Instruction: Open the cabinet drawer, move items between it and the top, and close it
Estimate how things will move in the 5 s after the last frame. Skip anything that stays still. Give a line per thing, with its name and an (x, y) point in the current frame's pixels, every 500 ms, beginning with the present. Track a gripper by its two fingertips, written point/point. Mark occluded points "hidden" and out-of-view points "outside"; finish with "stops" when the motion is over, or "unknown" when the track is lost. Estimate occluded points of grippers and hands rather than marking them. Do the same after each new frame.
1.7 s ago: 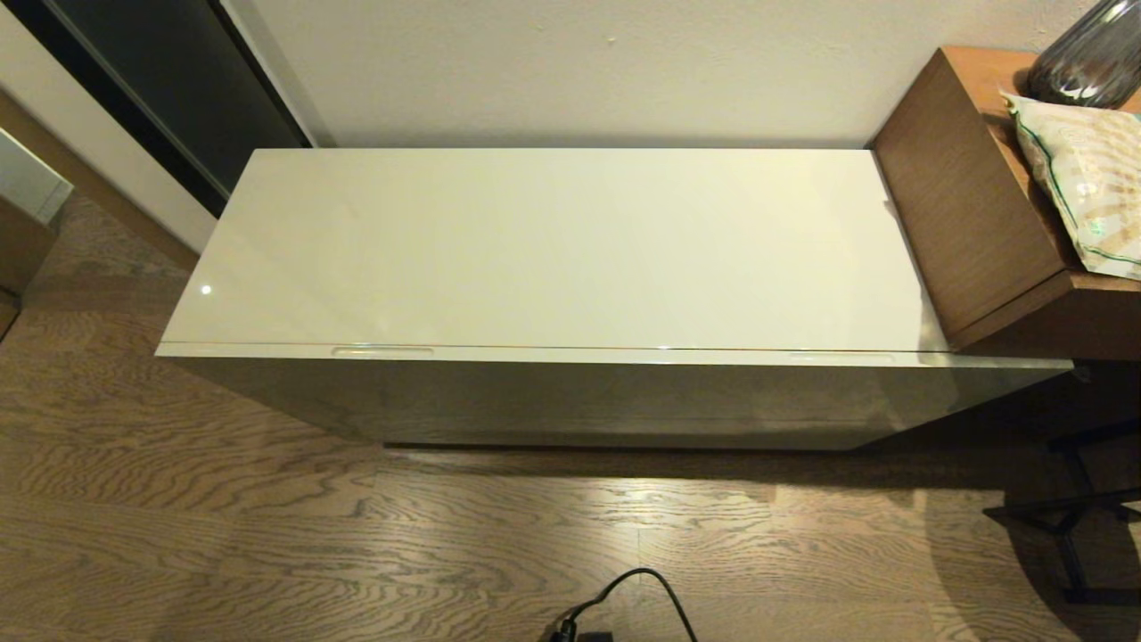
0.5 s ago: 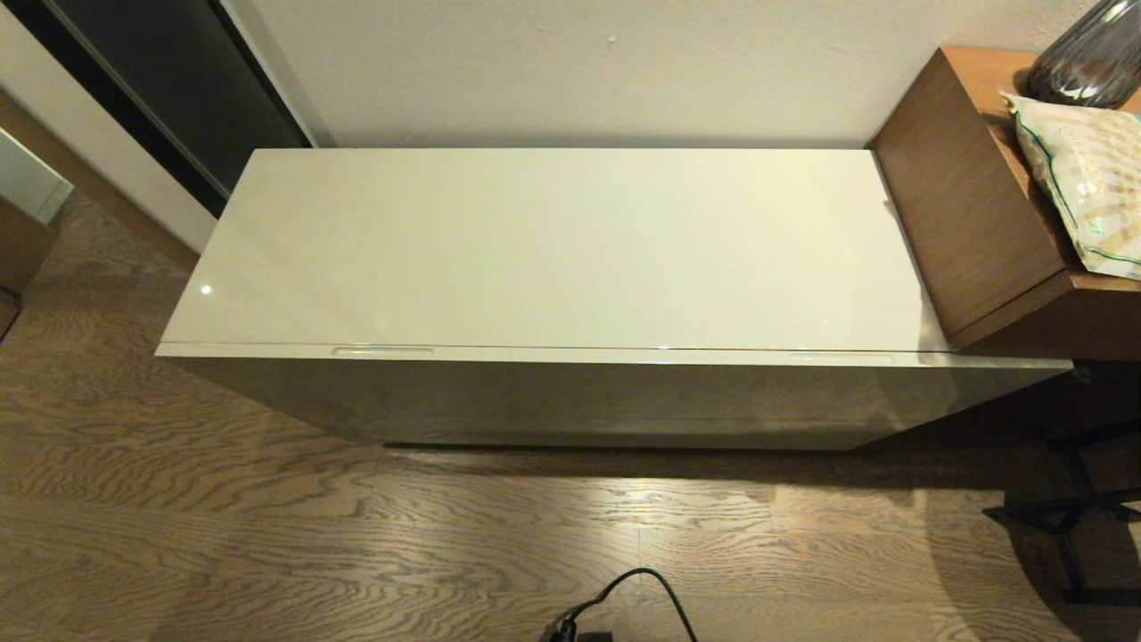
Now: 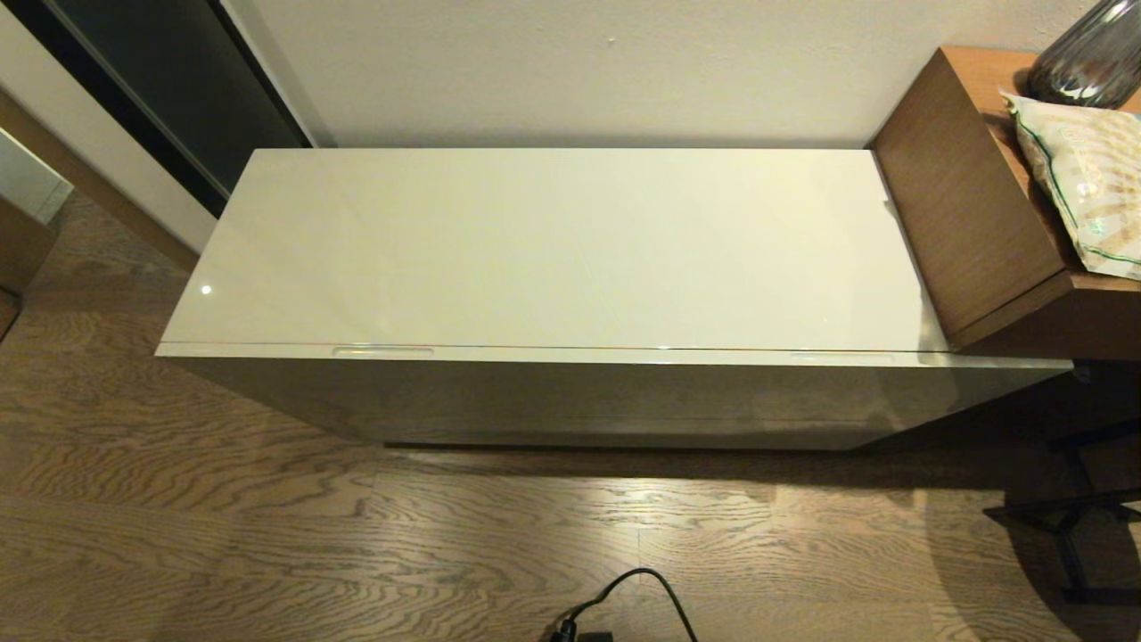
glossy white drawer: (613, 380) (613, 380) (613, 380) (613, 380) (613, 380) (613, 380) (613, 380) (612, 388) (610, 401) (610, 443) (610, 480)
wrapped white slippers: hidden hidden hidden hidden hidden hidden hidden hidden (549, 357) (544, 414) (540, 463)
robot's right gripper: outside outside outside (959, 369)/(961, 370) (851, 354)/(853, 354) (827, 340)/(830, 341) (813, 345)/(815, 345) (813, 379)/(815, 380) (812, 447)/(815, 448) (864, 529)/(867, 529) (1033, 548)/(1036, 549)

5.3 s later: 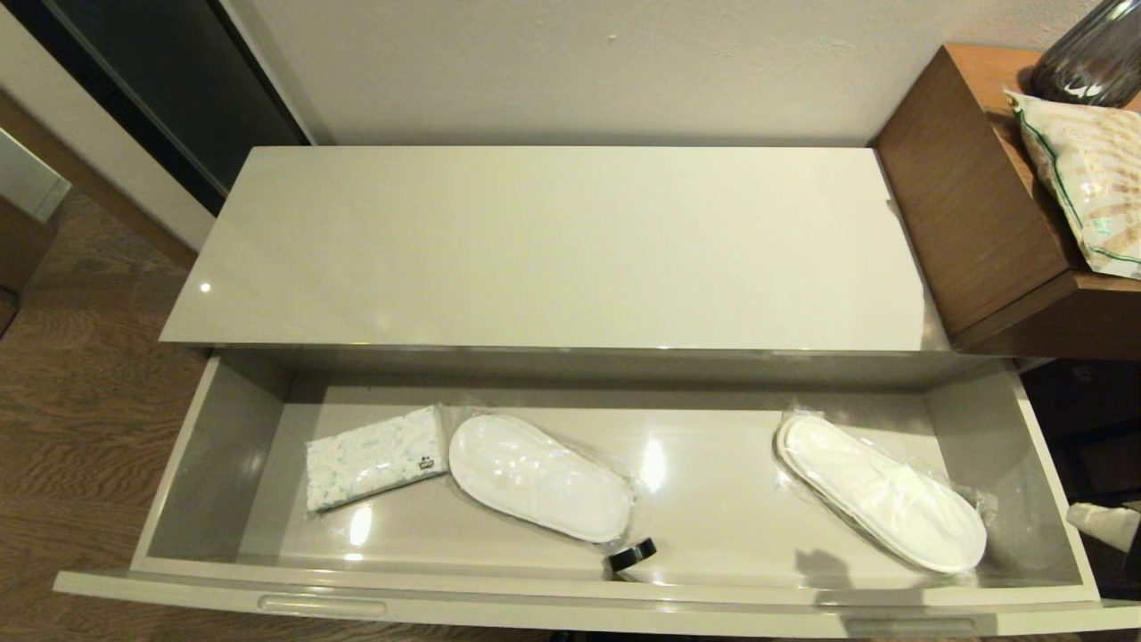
robot's right gripper: (1065, 521)/(1068, 522) (1016, 471)/(1020, 472) (958, 487)/(961, 488) (914, 482)/(917, 483) (880, 512)/(883, 513) (871, 523)/(874, 524) (866, 525)/(869, 526) (852, 535)/(854, 536) (839, 536)/(841, 537) (778, 481)/(781, 481) (708, 476)/(711, 475)

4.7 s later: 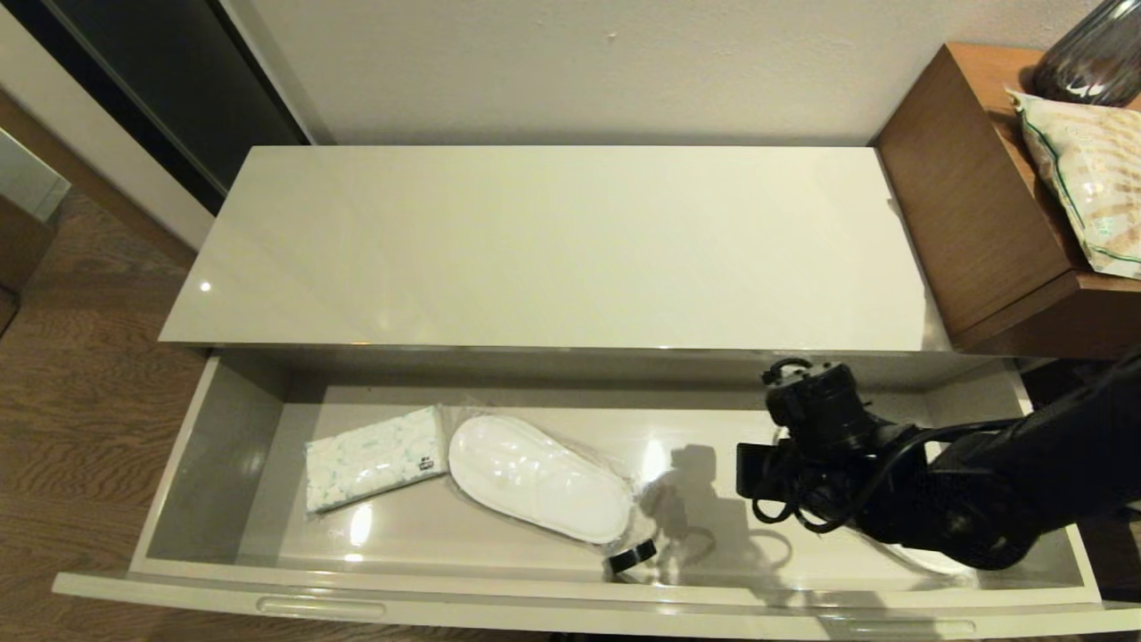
robot's right gripper: (749, 468)/(752, 468) (696, 475)/(698, 474) (660, 494)/(663, 493) (654, 518)/(657, 518) (637, 502)/(639, 501) (640, 504)/(642, 504) (644, 507)/(646, 507) (644, 493)/(645, 493) (640, 481)/(642, 481) (642, 485)/(644, 485) (652, 502)/(654, 502)

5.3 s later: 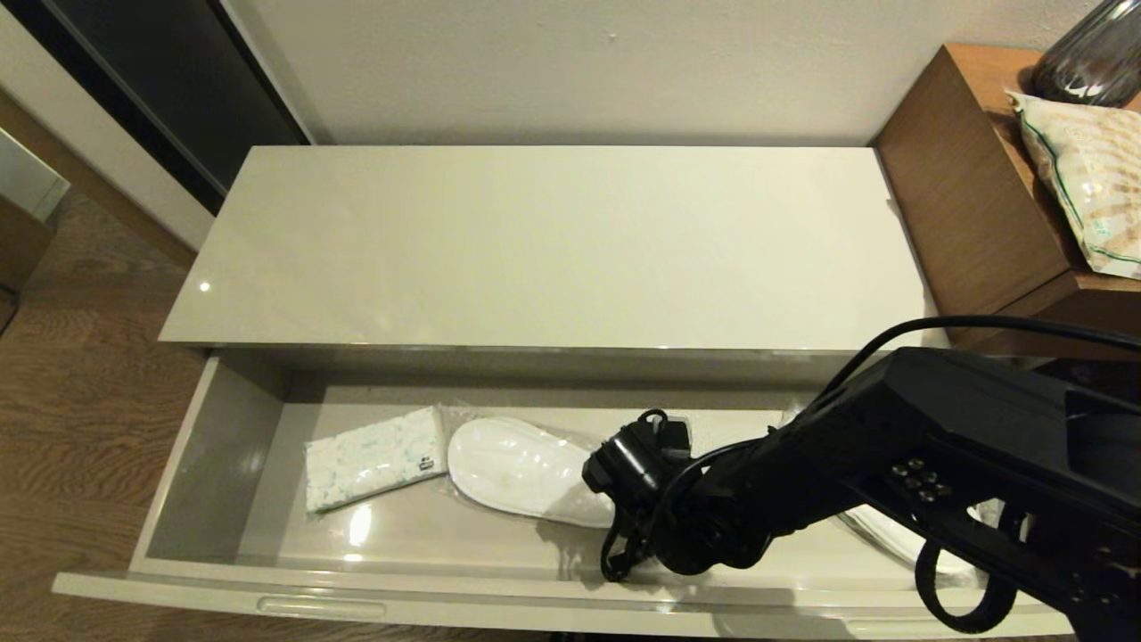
robot's right gripper: (660, 512)/(662, 512) (680, 533)/(682, 533) (670, 545)/(673, 545) (659, 554)/(662, 554) (642, 573)/(644, 573) (637, 548)/(639, 548) (629, 540)/(631, 540) (630, 543)/(632, 543) (630, 546)/(633, 546) (631, 548)/(633, 548) (615, 553)/(653, 553)

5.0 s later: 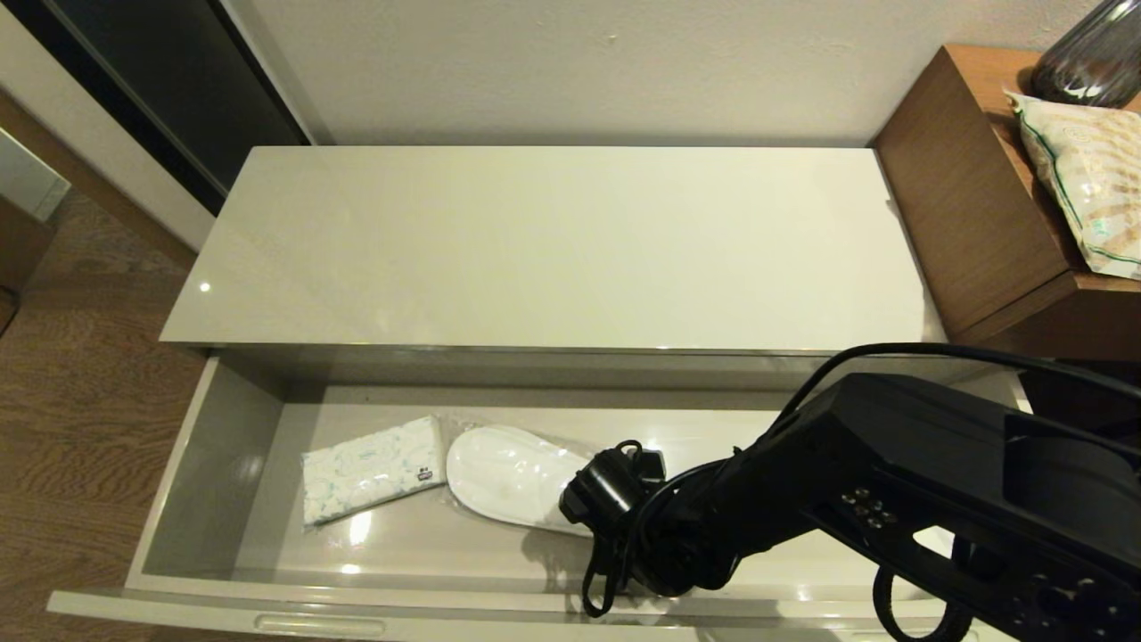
robot's right gripper: (615, 553)/(653, 553) (596, 560)/(661, 560) (590, 560)/(665, 560) (586, 561)/(664, 561) (588, 563)/(666, 565) stops

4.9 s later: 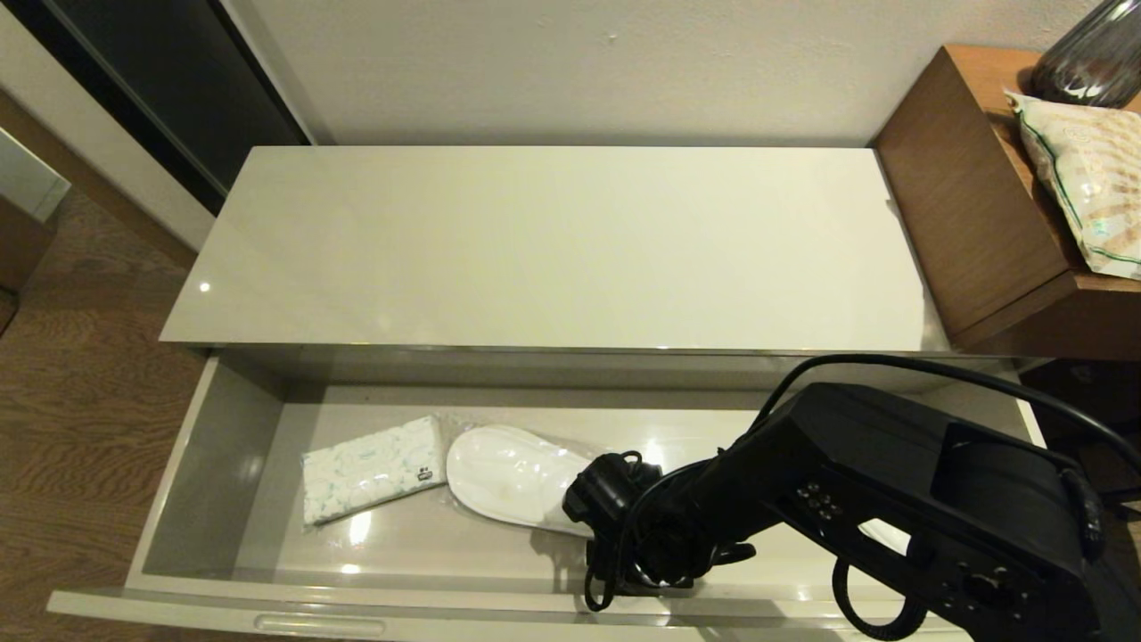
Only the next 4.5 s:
robot's right gripper: (594, 567)/(671, 570) (593, 565)/(670, 569) (620, 566)/(642, 568) (630, 567)/(635, 567) (630, 566)/(635, 566) (631, 563)/(636, 563) (643, 545)/(648, 546) (648, 523)/(654, 524) (651, 498)/(656, 499) (672, 477)/(678, 478)

